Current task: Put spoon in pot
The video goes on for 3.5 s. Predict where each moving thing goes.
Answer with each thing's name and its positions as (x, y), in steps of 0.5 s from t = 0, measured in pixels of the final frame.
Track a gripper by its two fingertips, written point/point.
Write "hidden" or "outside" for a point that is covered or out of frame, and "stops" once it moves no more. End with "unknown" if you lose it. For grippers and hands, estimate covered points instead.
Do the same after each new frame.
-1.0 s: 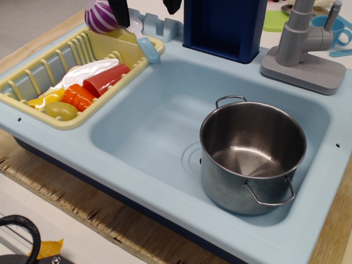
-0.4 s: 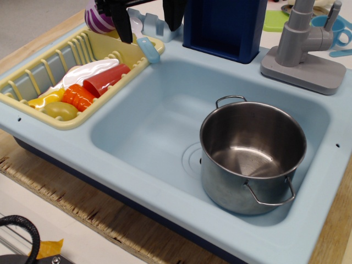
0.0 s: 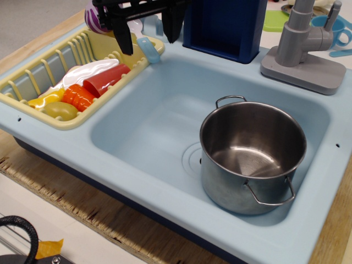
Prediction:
white spoon with blue handle: (143, 39) (143, 39) (143, 39) (145, 37) (160, 25) (231, 49) (283, 89) (250, 163)
black gripper: (128, 54)/(172, 42) (132, 59)/(174, 50) (133, 66)/(171, 57) (143, 58)/(162, 53) (165, 43)/(184, 36) (242, 67)/(264, 53) (300, 107)/(327, 88) (297, 128)/(337, 94)

